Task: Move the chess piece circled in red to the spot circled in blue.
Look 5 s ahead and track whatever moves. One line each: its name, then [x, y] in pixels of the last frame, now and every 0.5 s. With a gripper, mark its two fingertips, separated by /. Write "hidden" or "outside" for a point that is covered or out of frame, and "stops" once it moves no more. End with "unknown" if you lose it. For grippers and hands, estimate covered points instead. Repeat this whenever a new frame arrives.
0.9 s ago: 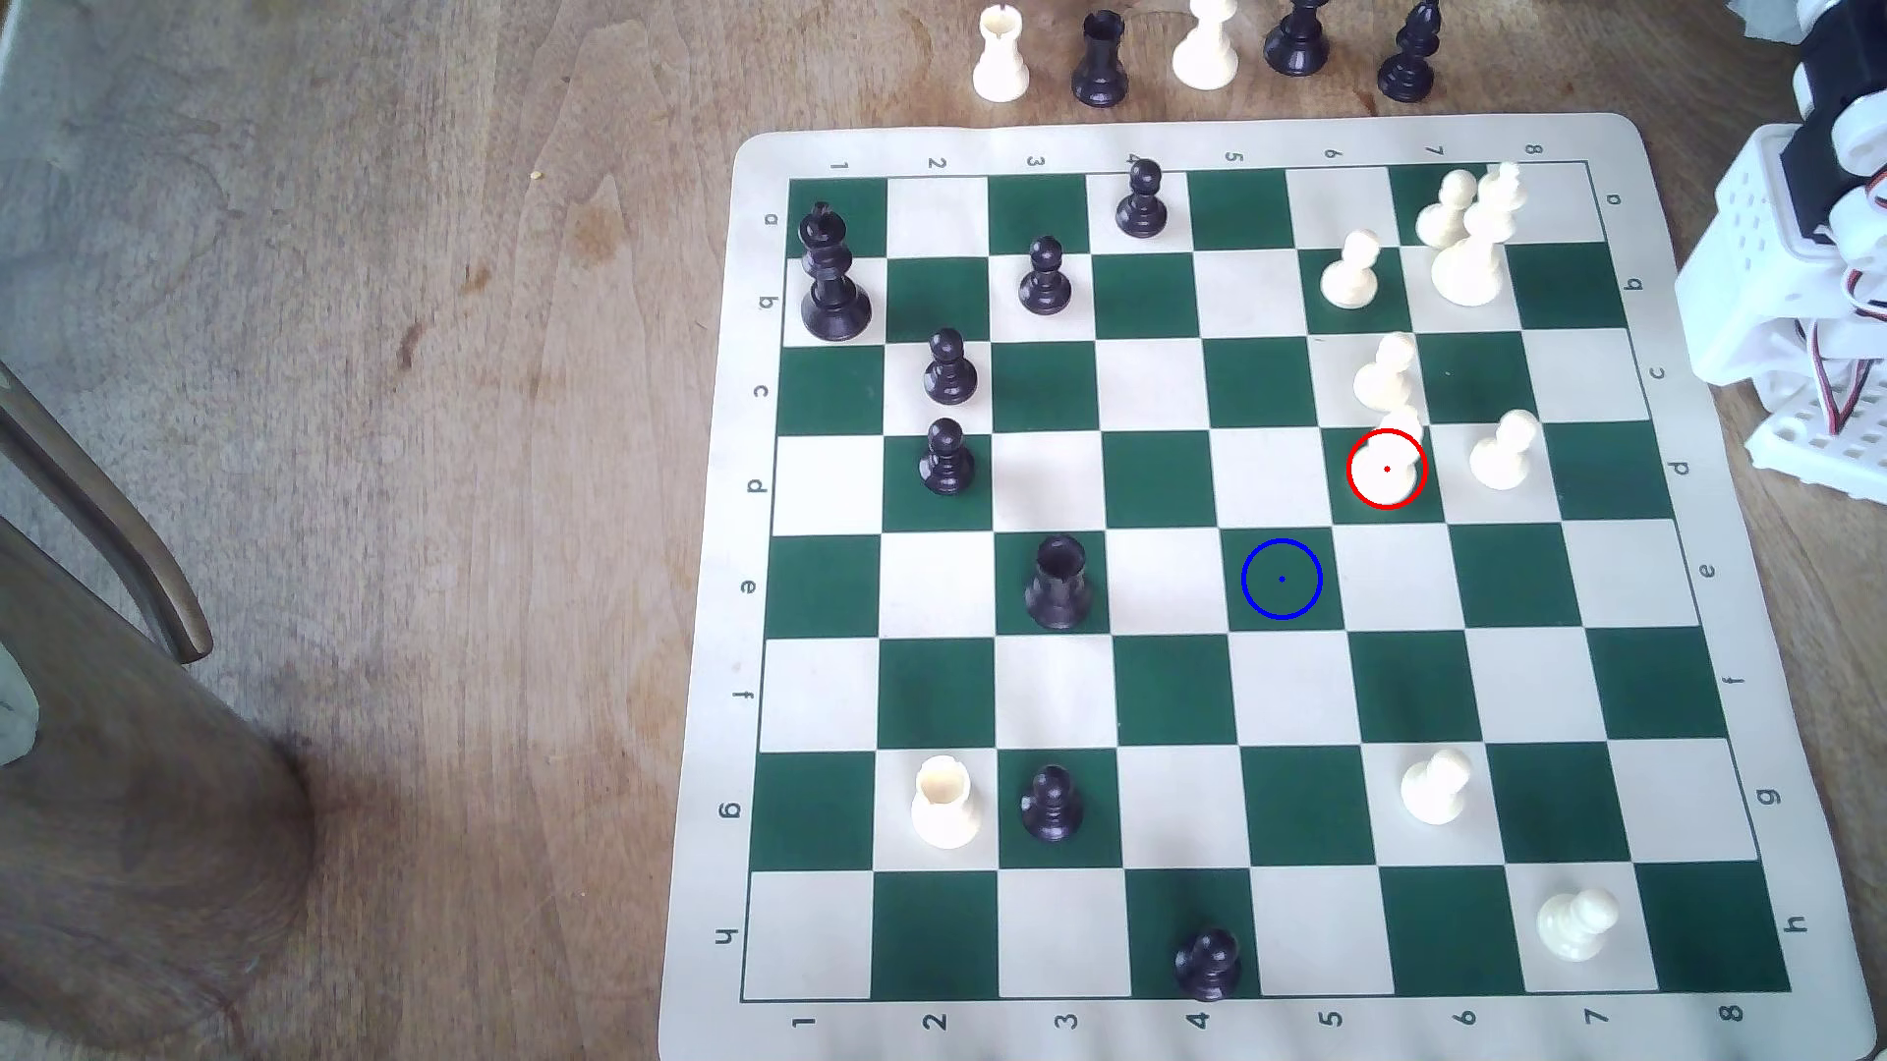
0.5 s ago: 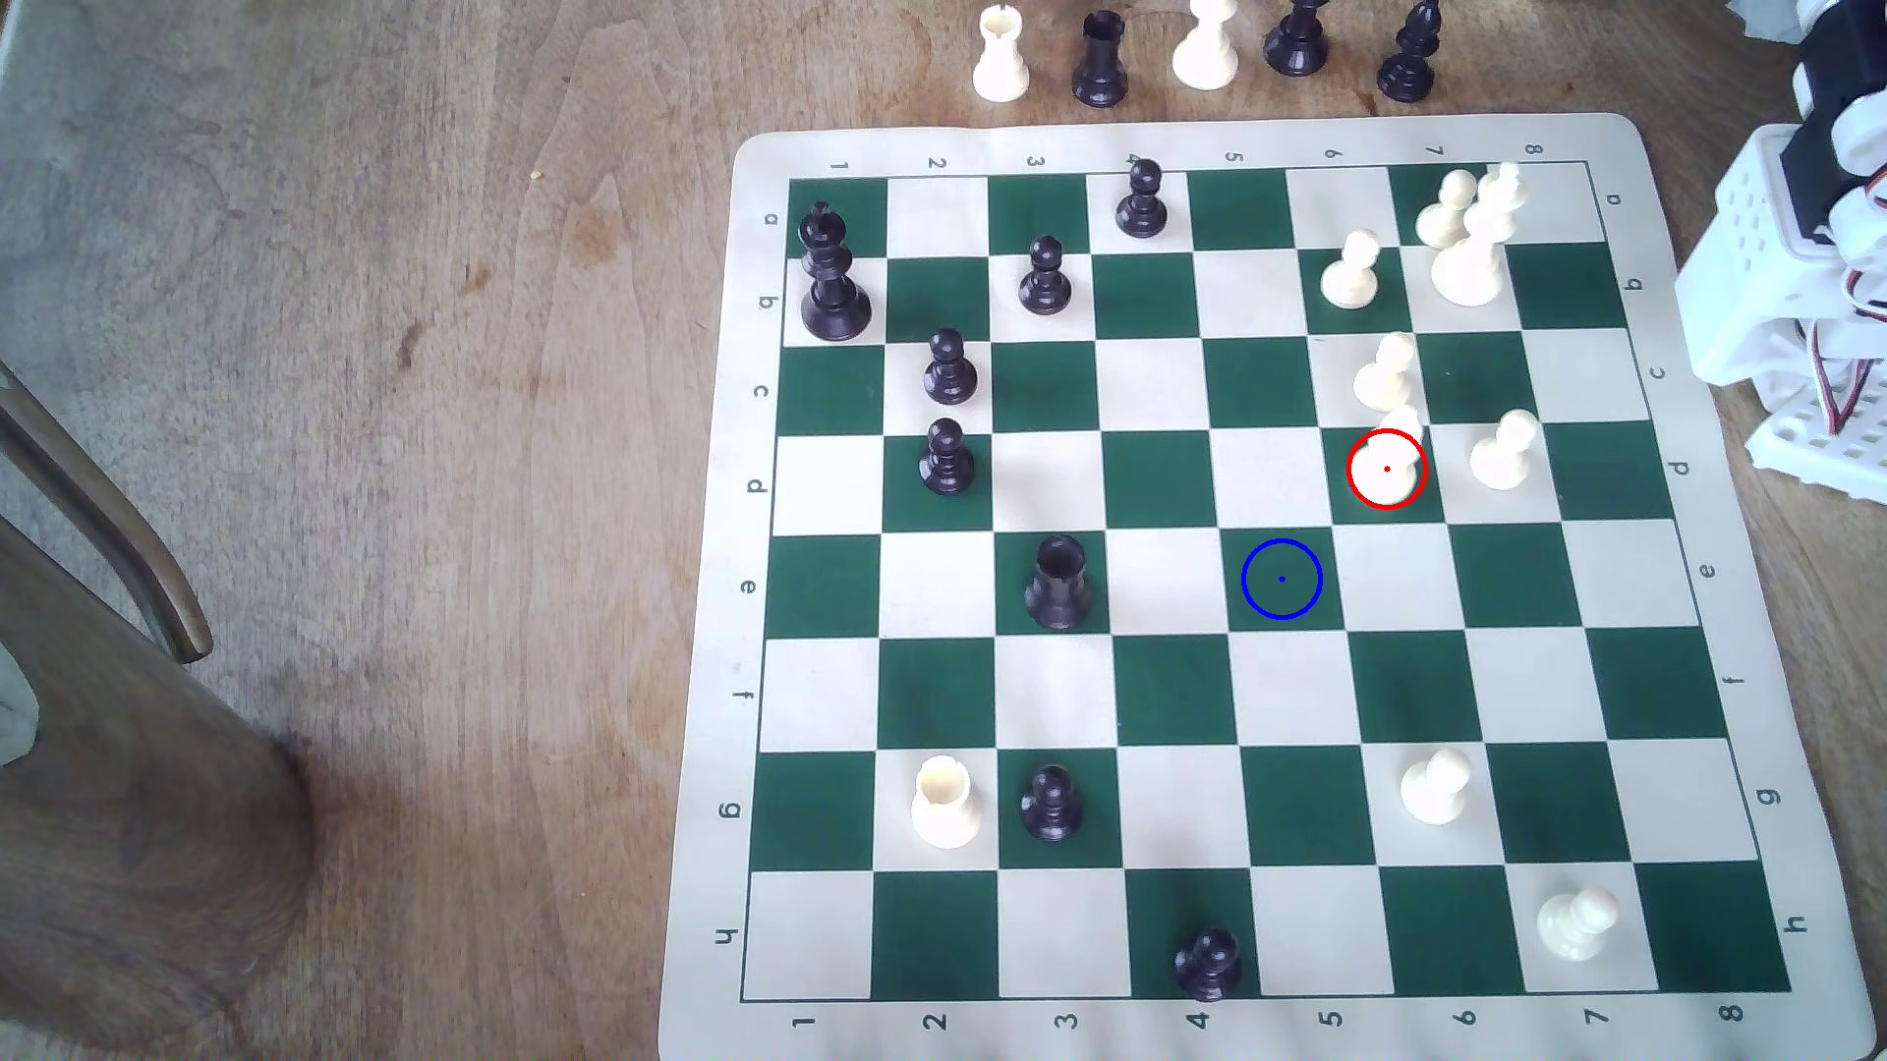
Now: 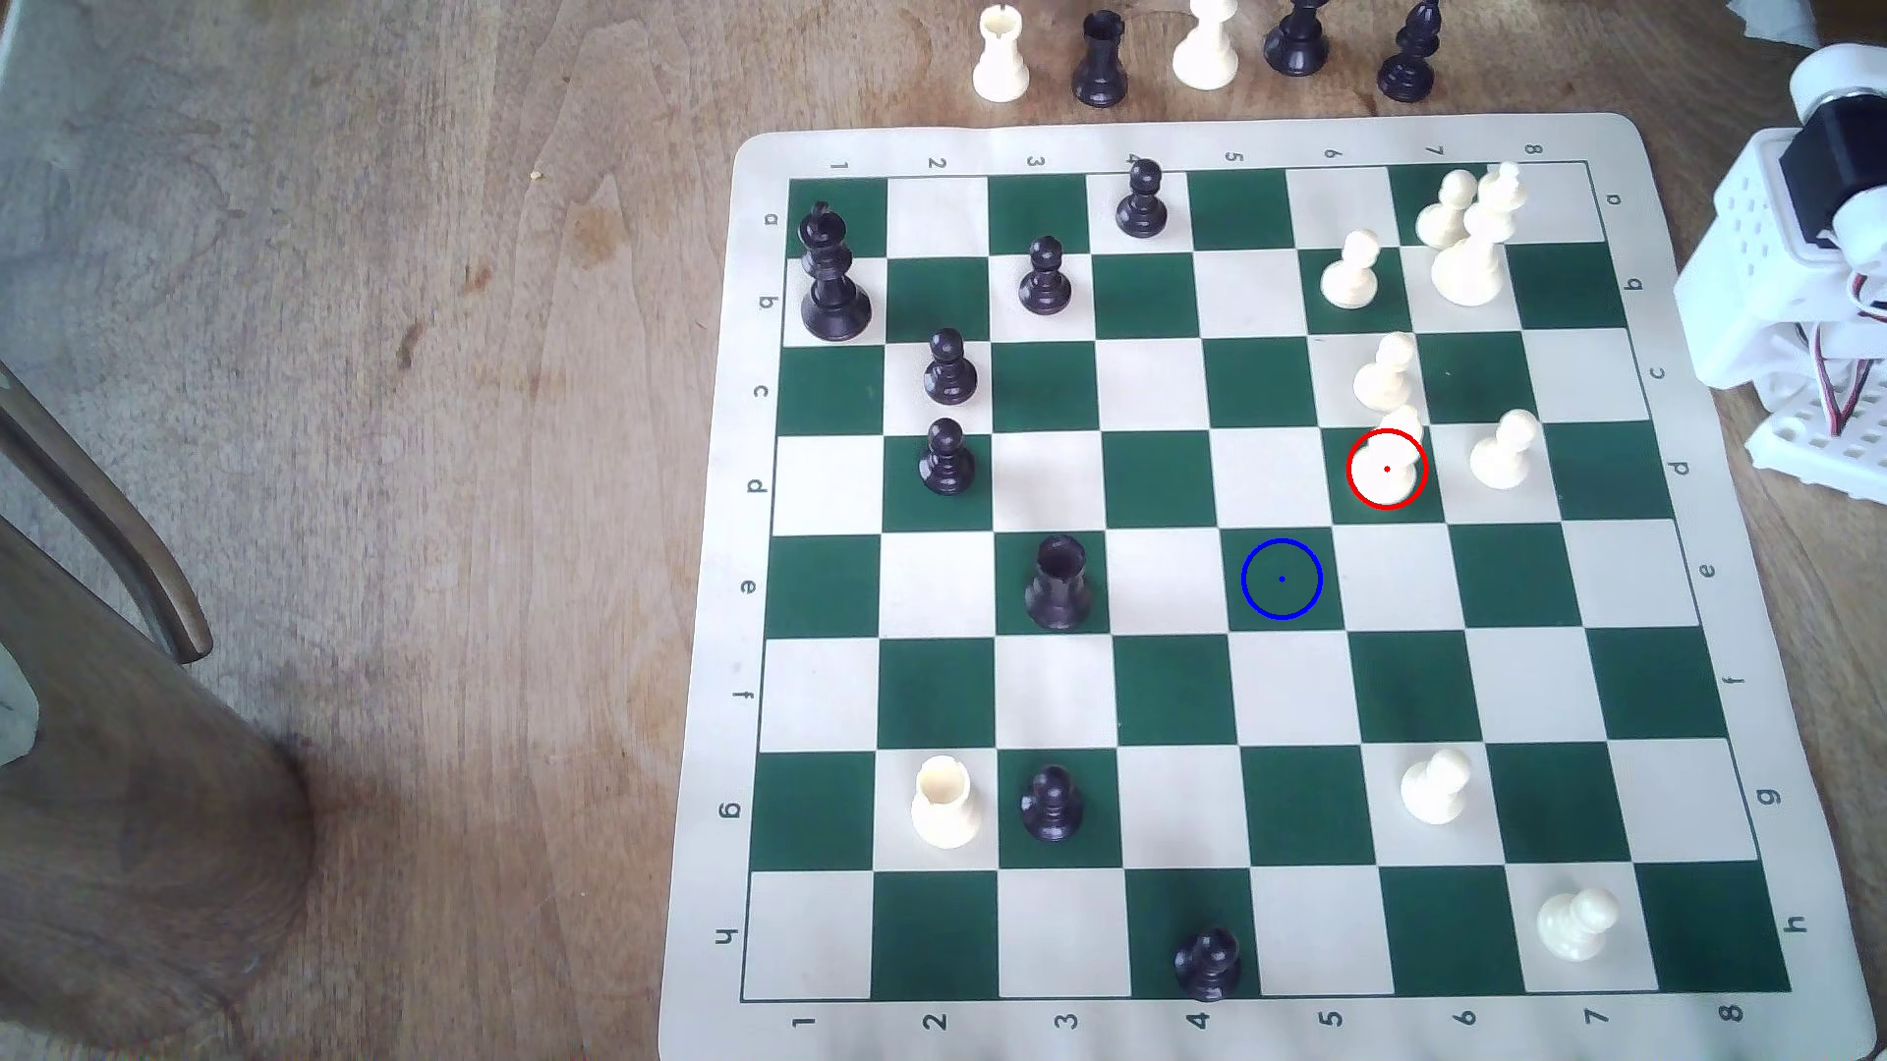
white chess bishop: [1389, 460] [1389, 460] [1389, 460] [1389, 460] [1389, 460] [1389, 460] [1389, 460] [1389, 460] [1388, 460] [1375, 468] [1320, 508]
gripper: outside outside outside [1417, 141]/[1413, 115] [1415, 370]/[1408, 301] [1381, 433]/[1388, 367] [1394, 474]/[1396, 411] [1375, 474]/[1378, 426] [1382, 487]/[1384, 446] [1379, 482]/[1380, 458] [1336, 490]/[1333, 463]

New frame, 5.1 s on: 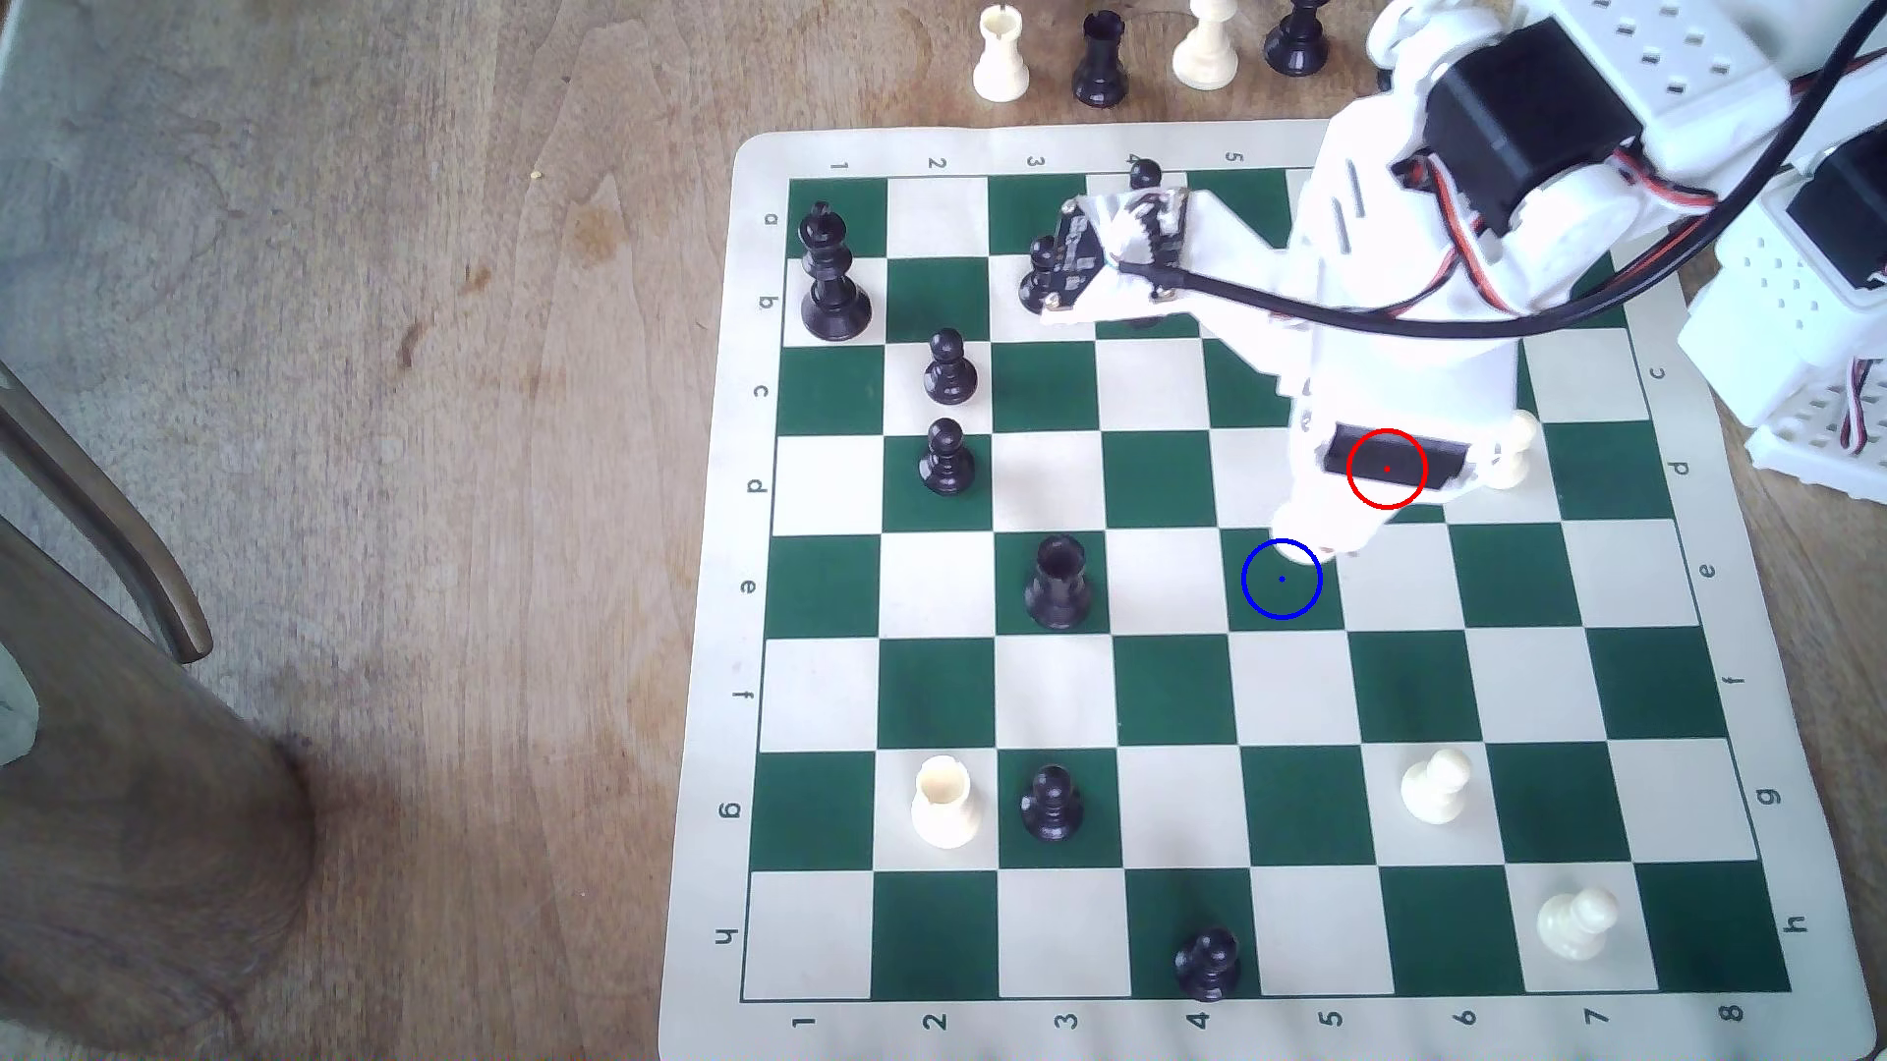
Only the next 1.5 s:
white chess bishop: [1309, 516] [1286, 569] stops
gripper: [1320, 537]/[1316, 510] [1278, 607]/[1274, 581] stops

